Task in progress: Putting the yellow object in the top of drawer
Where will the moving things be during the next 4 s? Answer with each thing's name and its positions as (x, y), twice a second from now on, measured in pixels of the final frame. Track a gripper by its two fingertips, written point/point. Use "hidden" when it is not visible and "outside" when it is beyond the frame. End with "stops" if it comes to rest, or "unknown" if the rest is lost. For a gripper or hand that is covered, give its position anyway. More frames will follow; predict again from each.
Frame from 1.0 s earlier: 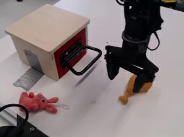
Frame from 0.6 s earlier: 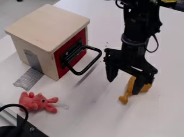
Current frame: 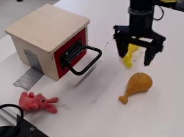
yellow toy banana: (132, 53) (132, 53) (132, 53) (131, 53) (129, 21) (90, 1) (64, 6) (58, 15) (55, 21)
black robot gripper: (122, 57)/(146, 65) (127, 45)/(149, 52) (123, 51)/(143, 57) (122, 52)/(137, 57) (121, 22)/(135, 25) outside (58, 5)/(72, 10) (50, 14)/(64, 20) (46, 20)/(60, 26)

